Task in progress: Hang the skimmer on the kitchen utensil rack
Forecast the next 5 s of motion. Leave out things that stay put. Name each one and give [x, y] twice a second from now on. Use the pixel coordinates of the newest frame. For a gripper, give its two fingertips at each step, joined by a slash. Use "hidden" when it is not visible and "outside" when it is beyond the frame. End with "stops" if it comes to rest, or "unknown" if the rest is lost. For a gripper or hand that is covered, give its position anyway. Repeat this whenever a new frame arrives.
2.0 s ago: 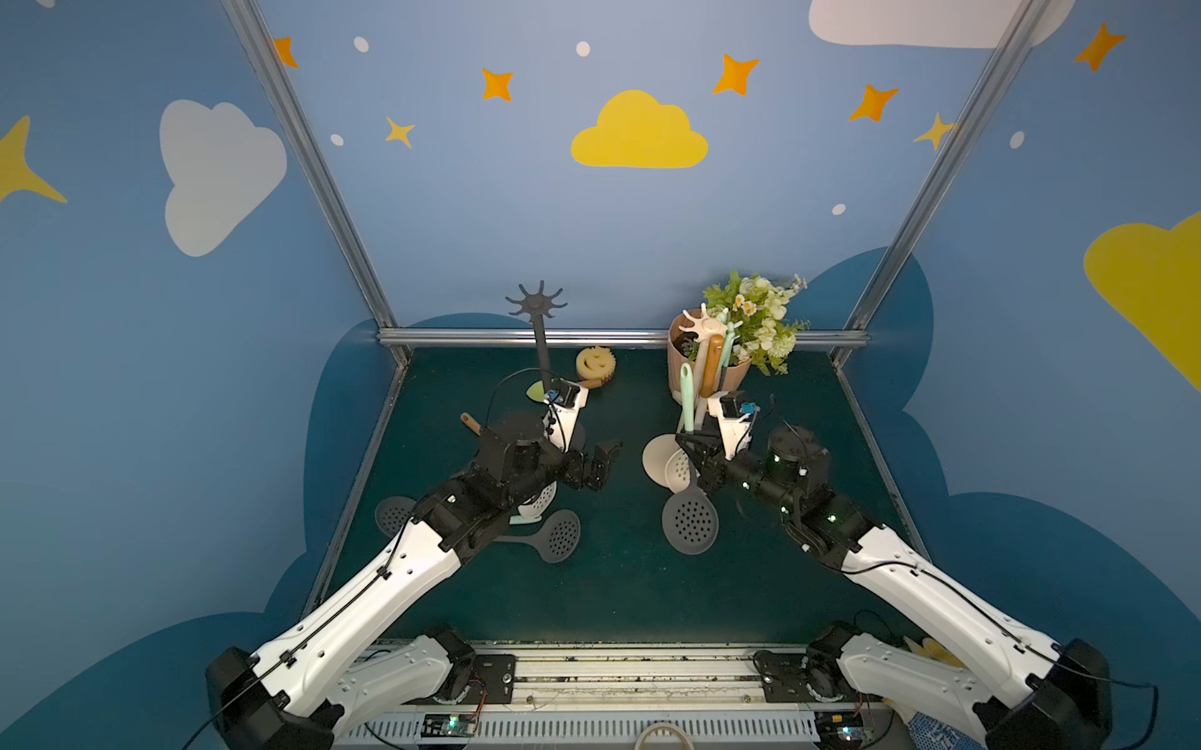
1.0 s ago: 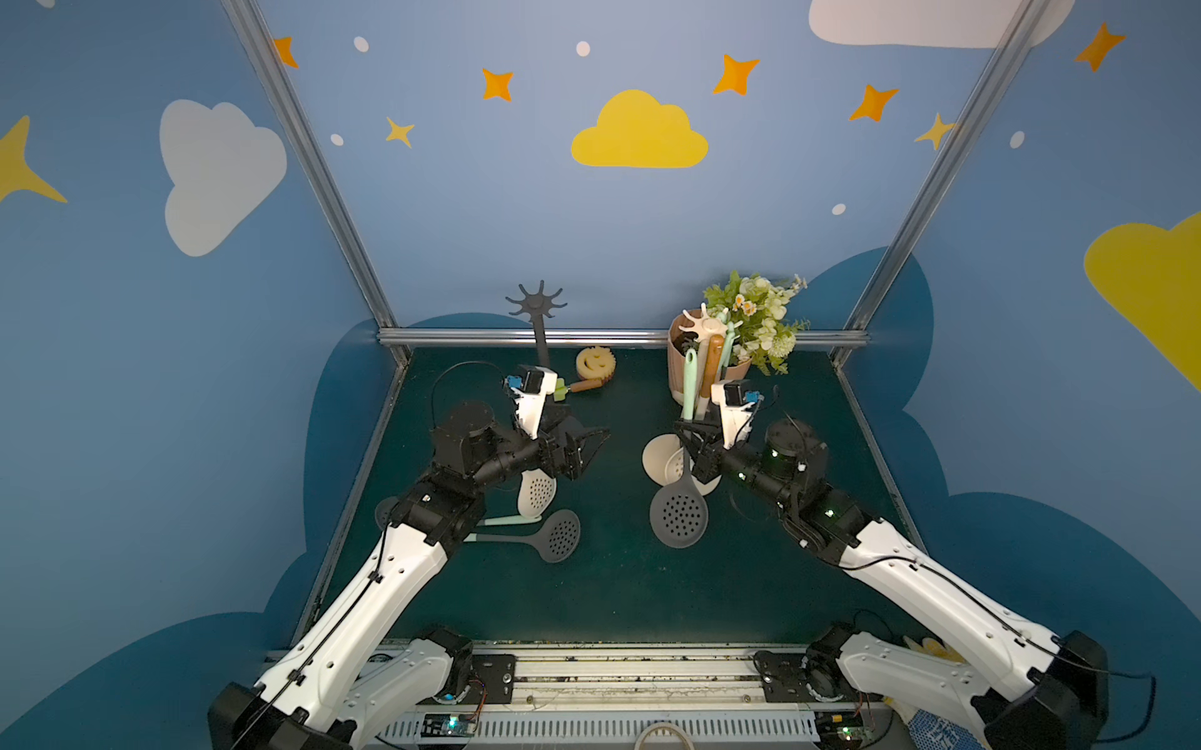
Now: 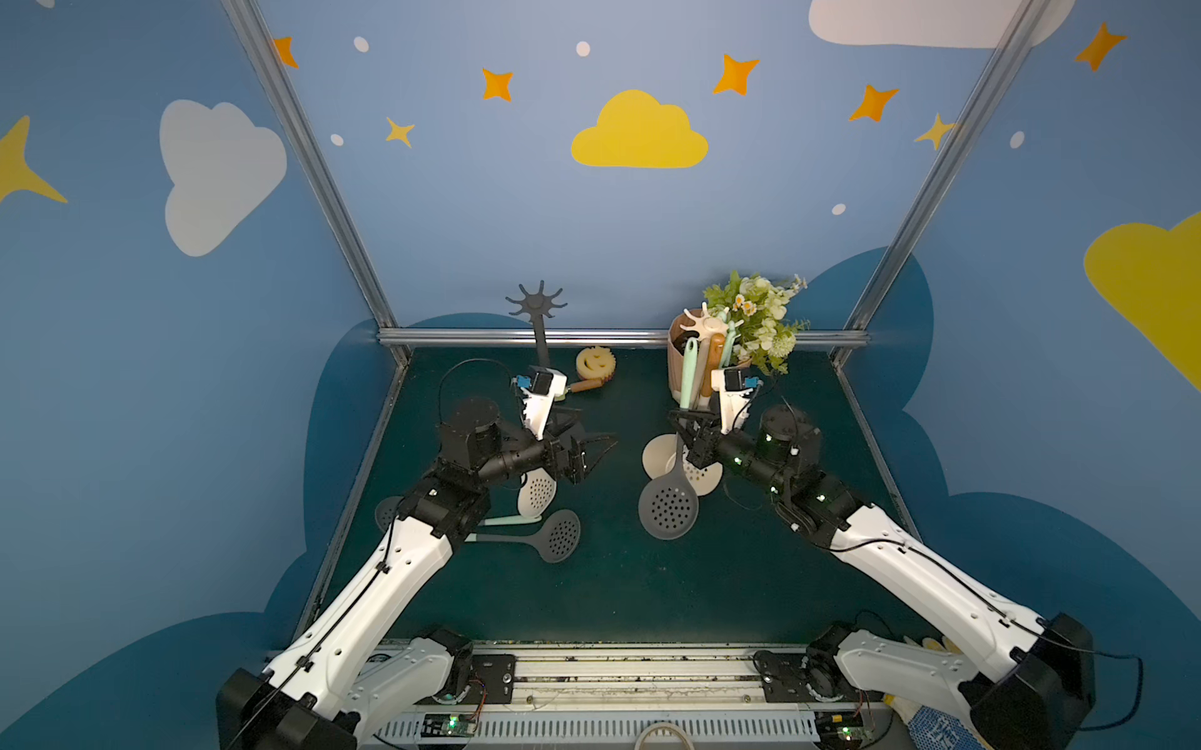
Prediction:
grey skimmer with mint handle: [674, 461] [672, 459] [670, 457] [671, 452] [674, 451] [674, 452] [676, 446] [673, 436] stops
left gripper: [617, 435]/[616, 446] [618, 435]/[617, 446] [620, 435]/[618, 446] [621, 435]/[619, 446] [621, 435]/[619, 446] [621, 435]/[619, 446] [621, 435]/[619, 446] [629, 446]/[626, 457] [607, 471]/[605, 484] [564, 505]/[565, 521] [537, 525]/[531, 538]
right gripper: [672, 412]/[674, 422] [670, 410]/[672, 420] [669, 408]/[670, 417] [672, 403]/[673, 413] [676, 402]/[676, 411] [676, 403]/[676, 412] [677, 403]/[677, 420] [672, 423]/[673, 444] [668, 463]/[669, 482] [665, 515]/[665, 529] [657, 532]/[659, 546]

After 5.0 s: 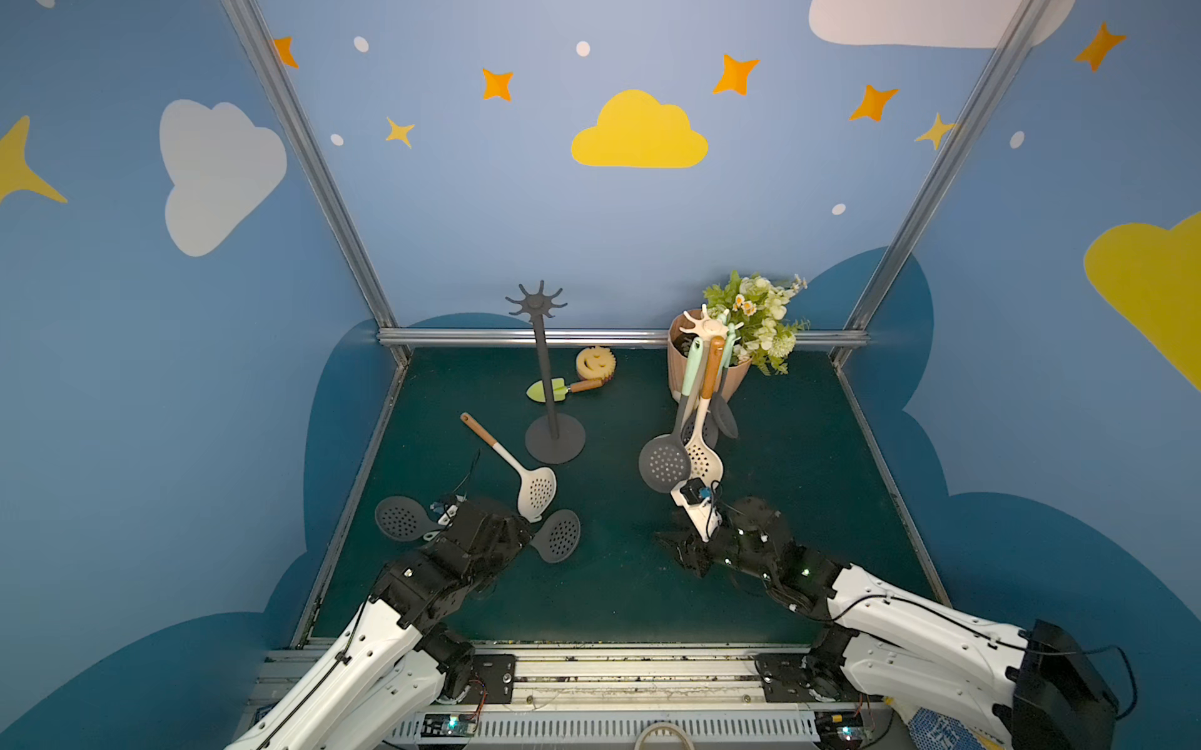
cream skimmer with wooden handle: [518, 472] [518, 472] [518, 472] [520, 471] [519, 471] [515, 472] [511, 470] [513, 458] [531, 442] [559, 437] [569, 432]
left gripper: [537, 525]/[531, 538] [520, 499]/[512, 514] [520, 446]/[503, 471] [519, 440]/[500, 462] [513, 438]/[498, 456] [507, 441]/[500, 450] [505, 439]/[498, 447] [511, 442]/[506, 459] [521, 441]/[520, 470] [538, 446]/[535, 473] [545, 451]/[543, 476]
right gripper: [657, 532]/[659, 546] [653, 540]/[657, 553] [651, 540]/[657, 553] [651, 540]/[657, 553] [651, 540]/[657, 553] [652, 537]/[657, 550] [655, 536]/[658, 549] [647, 540]/[652, 553] [629, 540]/[635, 554] [619, 532]/[627, 546] [631, 531]/[639, 546]

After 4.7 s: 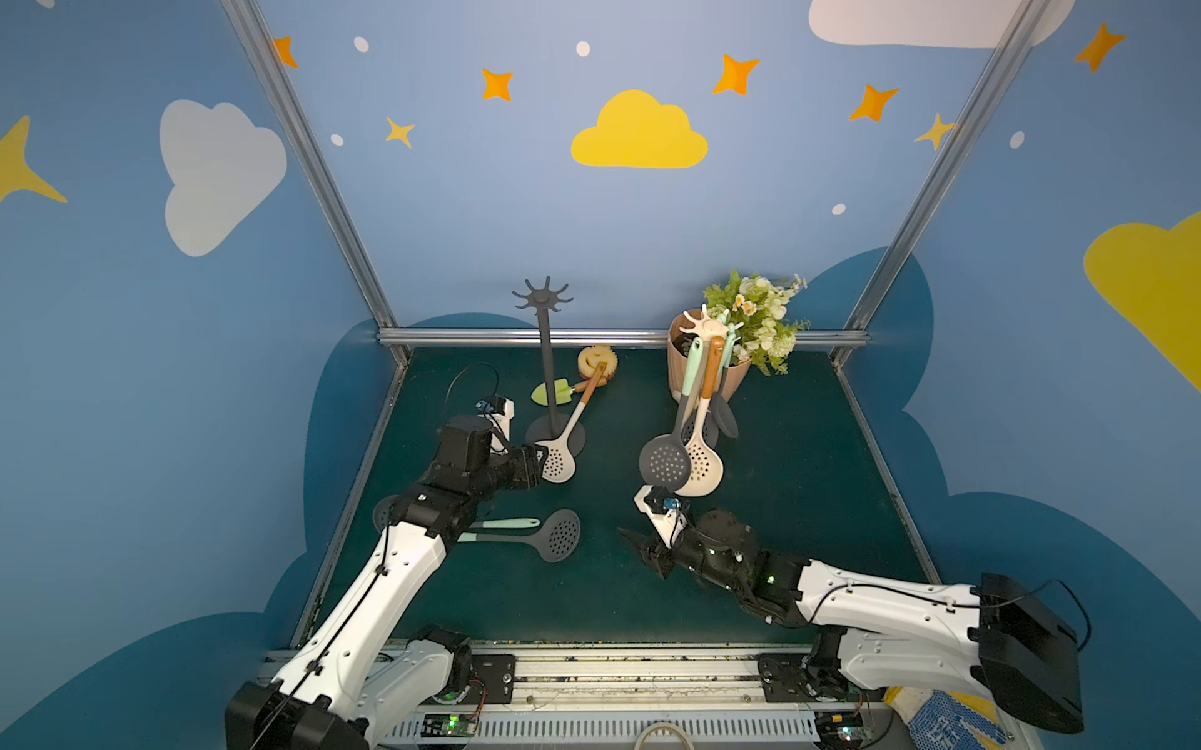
left gripper: [546, 448]/[542, 474] [545, 453]/[544, 477] [541, 454]/[542, 474] [537, 450]/[539, 467] [538, 450]/[540, 462] [535, 451]/[537, 461] [530, 453]/[532, 463] [523, 467]/[524, 475] [526, 477]/[526, 484] [536, 481]/[534, 489] [539, 483]/[537, 491]
right gripper: [617, 529]/[627, 544] [640, 533]/[647, 548] [652, 535]/[658, 550] [657, 536]/[662, 551] [657, 536]/[662, 551] [658, 537]/[664, 552] [660, 538]/[666, 553] [649, 524]/[654, 540] [612, 490]/[622, 514] [579, 450]/[591, 473] [576, 424]/[584, 439]

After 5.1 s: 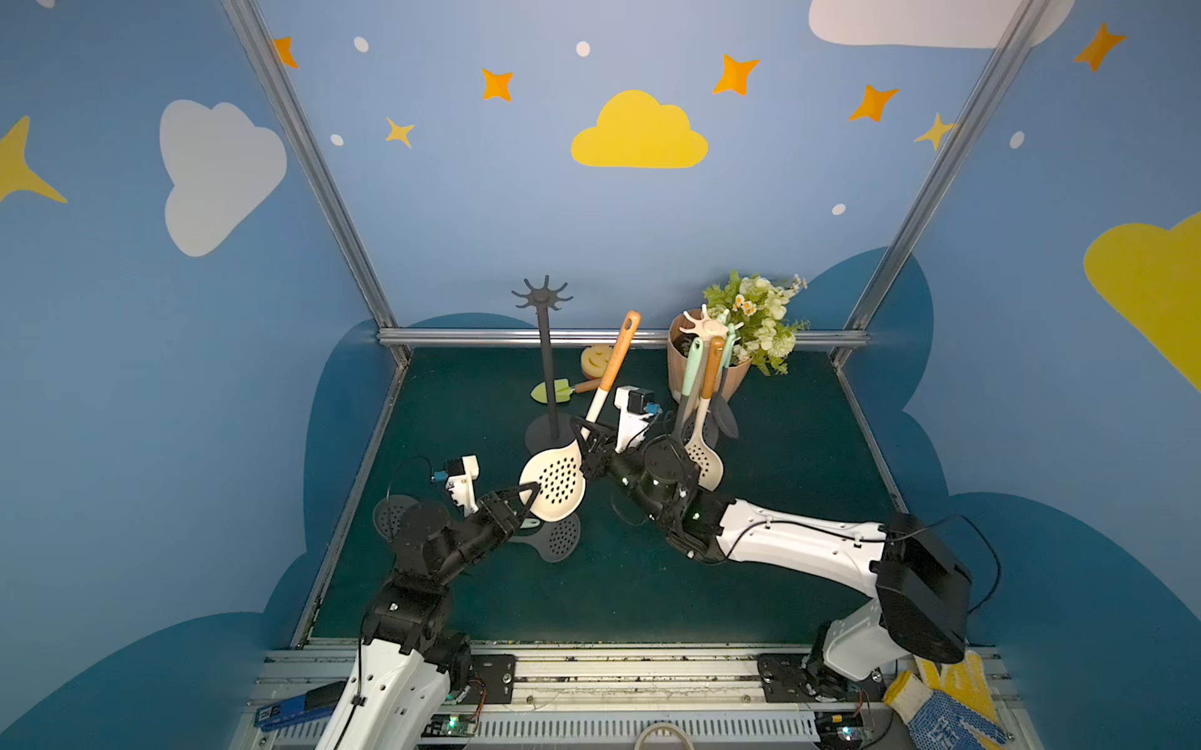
cream skimmer with wooden handle: [570, 442] [580, 467] [601, 471] [609, 472] [593, 470] [580, 461] [590, 442] stops
left gripper: [539, 484]/[537, 491] [542, 461]/[537, 491] [576, 472]/[573, 497] [607, 485]/[607, 494] [592, 483]/[591, 491] [580, 474]/[578, 482] [588, 458]/[586, 467] stops
right gripper: [576, 420]/[584, 433] [572, 442]/[578, 452] [590, 444]/[594, 455] [598, 443]/[606, 464] [607, 448]/[605, 471] [617, 457]/[608, 482] [624, 472]/[613, 496] stops

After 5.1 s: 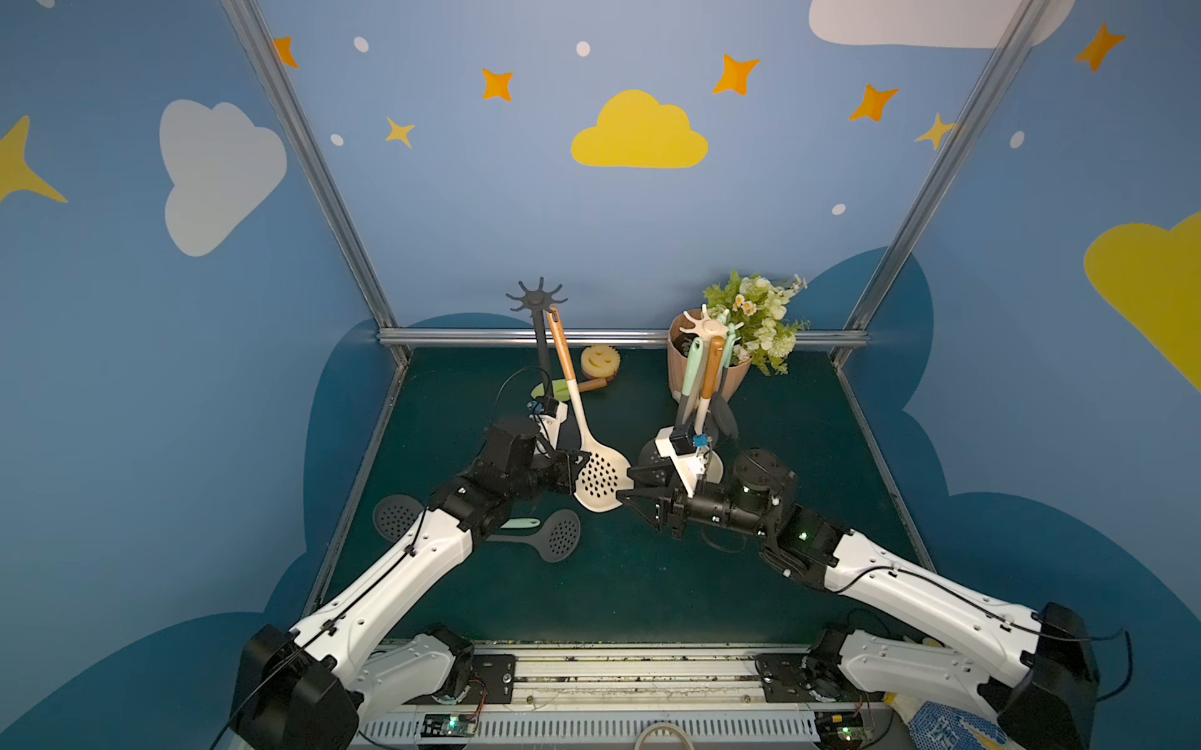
cream skimmer with wooden handle: [589, 439] [596, 444] [600, 443] [591, 434] [587, 434] [586, 433] [583, 426] [579, 427] [579, 407] [569, 392] [568, 401]
left gripper: [589, 454]/[587, 461] [597, 458]/[595, 465] [602, 458]/[600, 466] [591, 451]/[589, 458] [587, 449]/[585, 457] [586, 448]/[584, 455] [583, 442]/[581, 450] [578, 444]/[575, 453] [576, 440]/[569, 460] [567, 435]/[562, 458] [539, 467]/[535, 489]
right gripper: [629, 469]/[617, 493] [627, 469]/[616, 494] [627, 469]/[616, 495] [627, 470]/[616, 495] [627, 471]/[616, 495] [627, 472]/[616, 495] [628, 472]/[617, 496] [631, 472]/[620, 497] [632, 472]/[621, 496] [631, 475]/[620, 499] [622, 499]/[611, 523]

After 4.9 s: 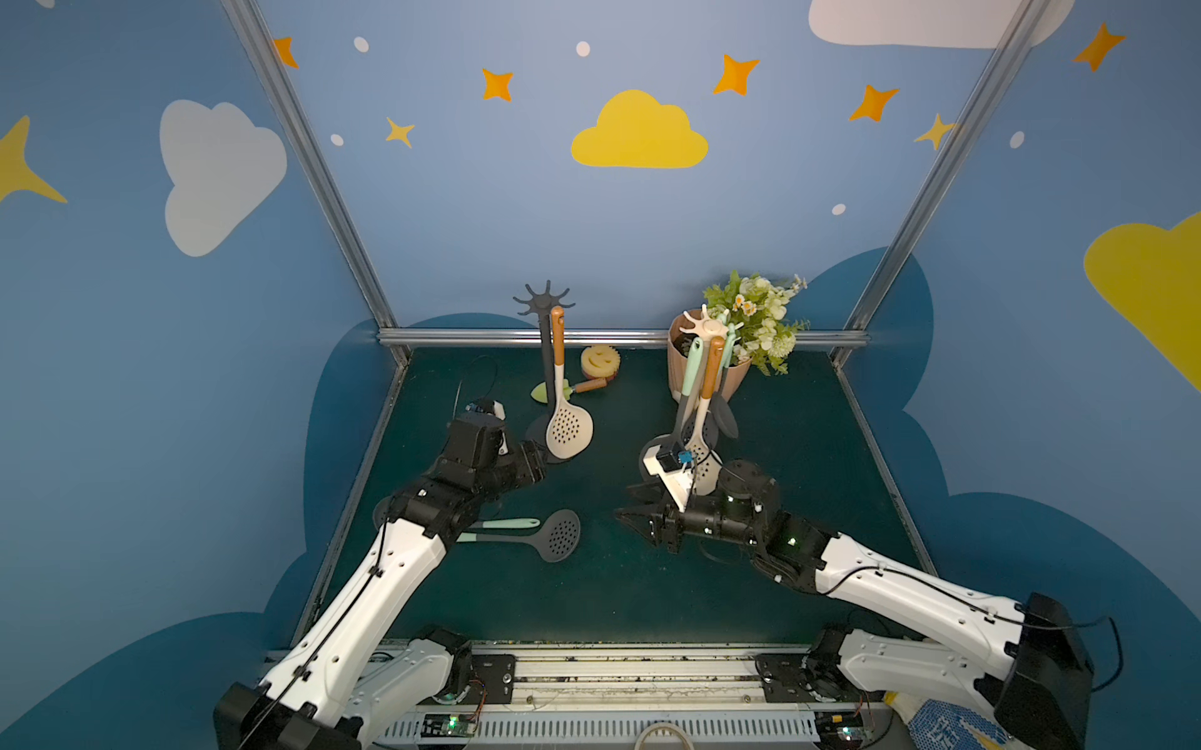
grey skimmer with mint handle: [525, 538] [525, 538] [526, 538] [528, 539] [533, 538] [553, 529] [570, 509] [584, 491] [589, 484] stops
left gripper: [544, 448]/[540, 471] [522, 521]/[518, 539] [520, 527]/[515, 545] [529, 521]/[523, 541] [540, 511]/[533, 535] [554, 492]/[554, 520] [559, 501]/[558, 529] [567, 502]/[565, 531] [569, 489]/[572, 519] [572, 474]/[578, 501] [570, 465]/[580, 492]
right gripper: [627, 487]/[616, 512] [601, 533]/[594, 554] [582, 537]/[578, 556] [582, 535]/[578, 552] [586, 532]/[583, 547] [609, 527]/[605, 538] [625, 521]/[621, 531] [636, 516]/[632, 525] stops

